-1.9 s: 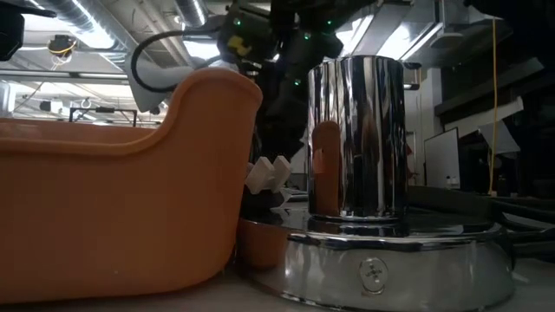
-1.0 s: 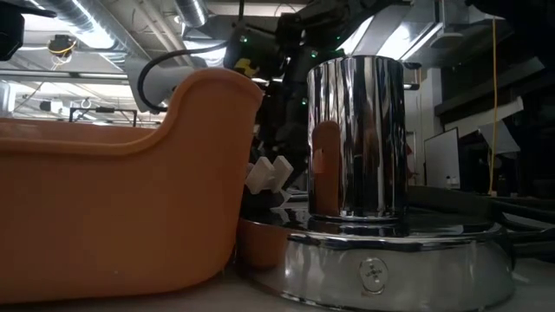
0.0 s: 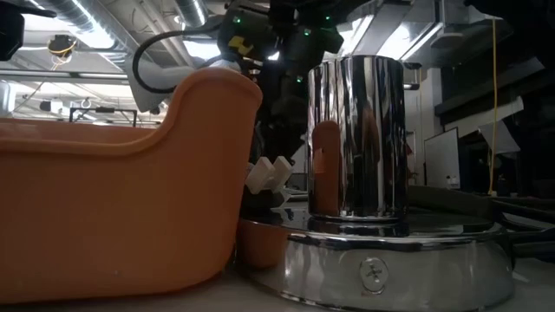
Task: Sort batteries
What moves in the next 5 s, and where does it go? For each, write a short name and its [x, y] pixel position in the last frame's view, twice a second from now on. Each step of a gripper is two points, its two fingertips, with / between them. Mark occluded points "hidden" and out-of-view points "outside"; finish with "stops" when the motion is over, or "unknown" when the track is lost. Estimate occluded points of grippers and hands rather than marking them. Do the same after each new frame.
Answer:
right gripper: [258, 179]/[265, 179] [256, 183]/[264, 183] [255, 188]/[263, 188] [255, 192]/[262, 192] [248, 179]/[255, 179] [246, 120]/[257, 119] [208, 87]/[222, 94] [170, 54]/[187, 69] [159, 53]/[177, 68] [168, 80]/[181, 88] [253, 128]/[270, 127]

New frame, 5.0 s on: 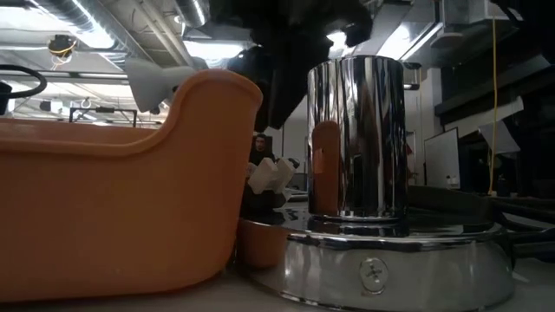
left gripper: outside outside outside outside outside outside outside outside outside [17, 173]/[39, 173] [23, 183]/[43, 183]
right gripper: [259, 132]/[276, 129] [273, 140]/[281, 139] [277, 146]/[282, 145] [280, 146]/[284, 146] [283, 146]/[286, 146] [282, 145]/[286, 144] [280, 144]/[284, 144] [247, 122]/[254, 124] [196, 84]/[206, 92] [180, 63]/[191, 71] [198, 74]/[208, 82]

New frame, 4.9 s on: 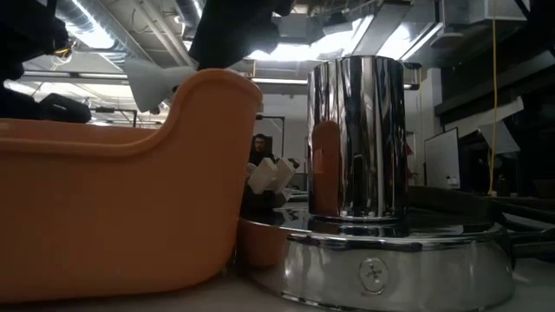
left gripper: [22, 180]/[43, 180] [26, 191]/[43, 191] [26, 189]/[39, 189] [23, 183]/[36, 183] [20, 188]/[35, 188] [17, 198]/[36, 198] [16, 190]/[37, 190] [13, 178]/[35, 178] outside outside outside
right gripper: [196, 74]/[206, 81] [202, 76]/[212, 83] [202, 76]/[212, 83] [202, 76]/[212, 83] [203, 77]/[213, 84] [204, 77]/[214, 84] [207, 80]/[217, 86] [211, 84]/[222, 90] [226, 98]/[235, 101] [243, 132]/[252, 132] [243, 165]/[253, 165]

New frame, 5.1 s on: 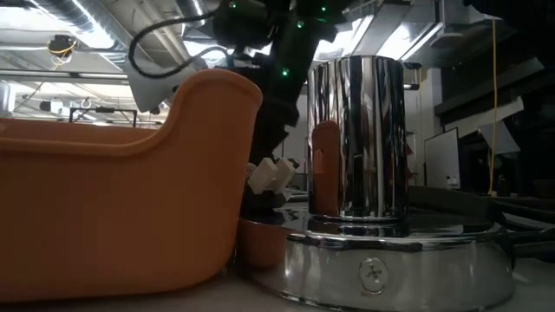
black and copper battery: hidden hidden hidden hidden hidden hidden [161, 45] [154, 2] hidden hidden hidden
right gripper: [243, 172]/[253, 172] [245, 186]/[257, 186] [245, 192]/[256, 192] [246, 198]/[255, 198] [246, 196]/[254, 196] [244, 165]/[251, 165] [152, 48]/[165, 54] [147, 0]/[168, 3] [134, 15]/[153, 22] [121, 30]/[138, 41] [120, 31]/[135, 43]

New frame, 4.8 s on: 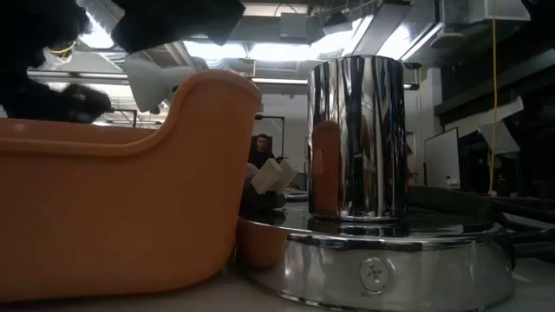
left gripper: [39, 173]/[61, 173] [41, 187]/[61, 187] [42, 194]/[61, 194] [39, 182]/[61, 182] outside outside outside outside outside outside outside
right gripper: [113, 39]/[128, 52] [131, 19]/[145, 30] [147, 5]/[160, 15] [186, 36]/[200, 44] [240, 107]/[254, 109] [242, 160]/[256, 160] [239, 171]/[254, 171] [237, 180]/[253, 180] [236, 189]/[251, 189] stops

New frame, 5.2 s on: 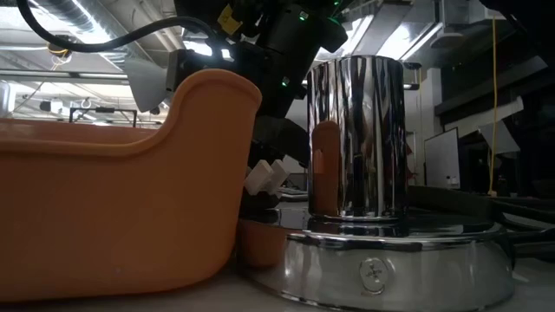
left gripper: outside outside outside outside outside outside outside outside [193, 61]/[201, 59] [184, 74]/[193, 71] [177, 83]/[186, 80]
right gripper: [238, 189]/[247, 189] [241, 185]/[250, 185] [246, 160]/[255, 160] [252, 135]/[261, 135] [240, 112]/[250, 112] [161, 94]/[175, 99] [82, 76]/[100, 87] outside outside outside outside

